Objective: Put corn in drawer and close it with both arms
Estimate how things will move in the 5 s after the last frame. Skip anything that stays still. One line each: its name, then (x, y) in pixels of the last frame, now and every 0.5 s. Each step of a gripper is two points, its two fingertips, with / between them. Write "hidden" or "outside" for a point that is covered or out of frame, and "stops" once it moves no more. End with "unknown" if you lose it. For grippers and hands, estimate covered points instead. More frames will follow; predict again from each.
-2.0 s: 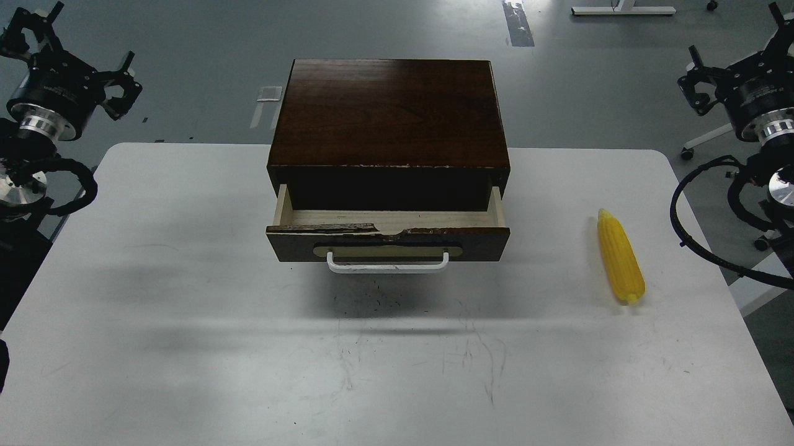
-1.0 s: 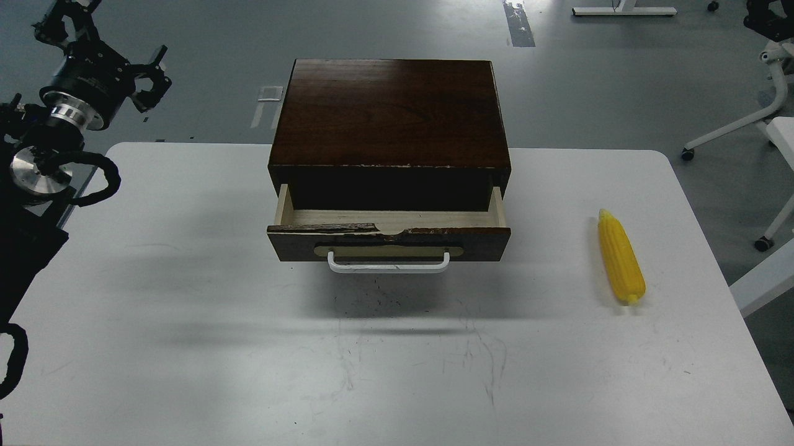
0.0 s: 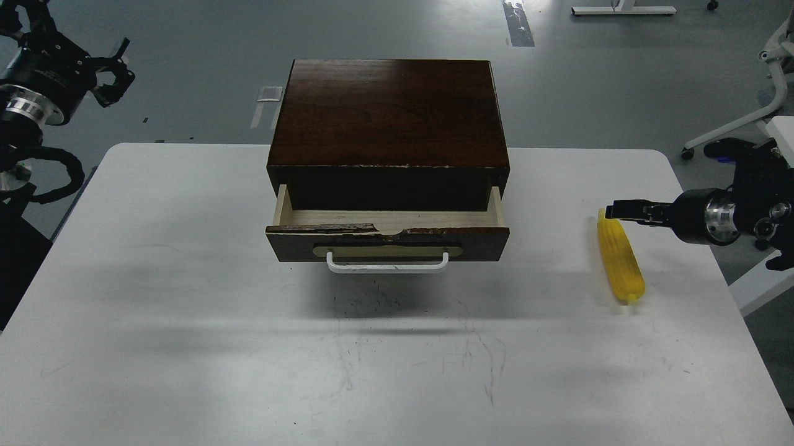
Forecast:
yellow corn cob: (620, 256) (620, 256) (611, 230) (559, 66) (499, 106) (445, 158) (402, 216) stops
robot's left gripper: outside/(115, 34) outside/(121, 40) outside/(120, 34) outside/(126, 39) outside/(115, 35) outside/(113, 35) outside/(112, 33) outside outside (402, 78)/(401, 78) (419, 236)/(419, 236)
robot's right gripper: (610, 211)/(646, 219) (614, 244)/(638, 249) (609, 208)/(624, 211) (547, 63)/(563, 56) (426, 136)/(431, 116) (415, 197)/(415, 174) (409, 220)/(409, 173) (402, 130)/(432, 74) outside outside/(721, 2) outside/(695, 43)

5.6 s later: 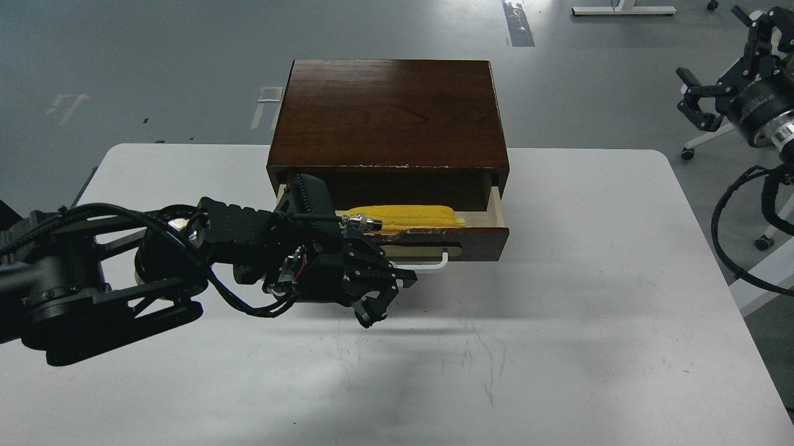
yellow corn cob: (398, 219) (398, 219) (398, 219) (395, 203) (395, 195) hidden hidden hidden hidden hidden hidden
wooden drawer with white handle: (387, 229) (387, 229) (387, 229) (384, 215) (385, 205) (387, 197) (388, 190) stops
robot's left gripper: (415, 283)/(415, 283) (404, 276)/(404, 276) (388, 265)/(388, 265) (373, 248)/(373, 248) (357, 235)/(357, 235) (357, 231)/(357, 231) (358, 218)/(358, 218) (363, 217)/(363, 217) (369, 219)/(369, 219) (373, 216)/(373, 216) (373, 210)/(373, 210)
robot's right gripper: (737, 6)/(684, 62) (744, 56)/(690, 104) (736, 56)/(682, 104) (737, 56)/(682, 103) (738, 54)/(683, 102) (739, 57)/(685, 104) (739, 59)/(685, 105) stops

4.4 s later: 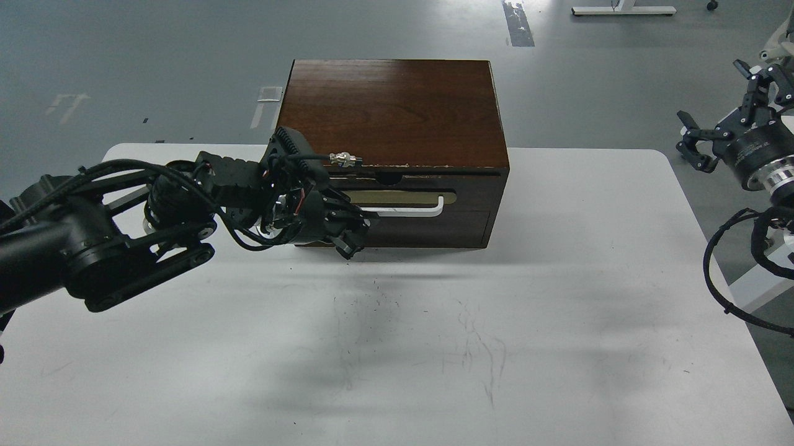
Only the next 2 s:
robot's left gripper: (373, 218)/(373, 218) (373, 210)/(373, 210) (424, 152)/(415, 149) outside/(234, 2) (106, 29)/(165, 71)
robot's right gripper: (739, 65)/(685, 111) (740, 64)/(686, 110) (756, 49)/(697, 96) outside/(737, 56) (762, 36)/(693, 74)

